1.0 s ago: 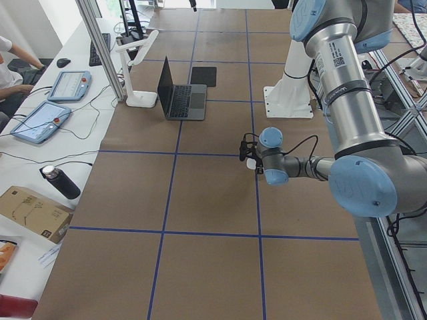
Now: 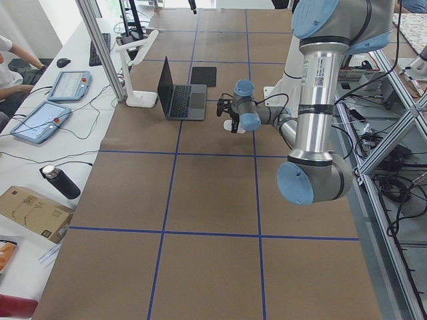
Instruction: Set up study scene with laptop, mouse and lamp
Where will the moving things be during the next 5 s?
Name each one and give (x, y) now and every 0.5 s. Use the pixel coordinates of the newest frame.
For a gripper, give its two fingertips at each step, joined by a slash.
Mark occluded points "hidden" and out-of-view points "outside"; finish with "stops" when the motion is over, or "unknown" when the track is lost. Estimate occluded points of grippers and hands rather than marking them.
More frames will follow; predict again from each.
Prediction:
white computer mouse: (234, 127) (223, 104) (215, 86) (207, 75) (200, 73) (196, 72) (198, 70) (202, 69) (202, 72) stops
robot's left gripper: (230, 127)/(232, 118) (221, 107)/(222, 99) (213, 90)/(214, 83) (206, 79)/(207, 73) (197, 77)/(199, 71) (194, 76)/(196, 70) (196, 74)/(198, 68) (203, 74)/(203, 68) (203, 75)/(203, 69) (203, 77)/(203, 70) (200, 72)/(201, 63)

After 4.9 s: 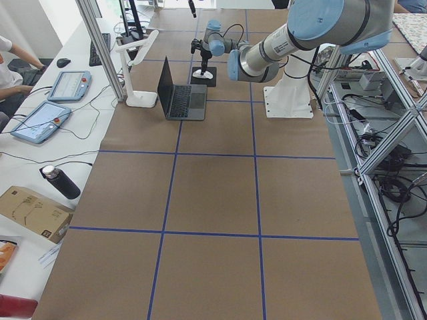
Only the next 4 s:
robot's left gripper: (201, 74)/(202, 65) (197, 75)/(198, 64) (190, 99)/(193, 87) (177, 142)/(184, 127) (162, 185)/(173, 168) (162, 196)/(172, 177) (162, 196)/(172, 177) (163, 196)/(173, 177) (162, 191)/(173, 172)

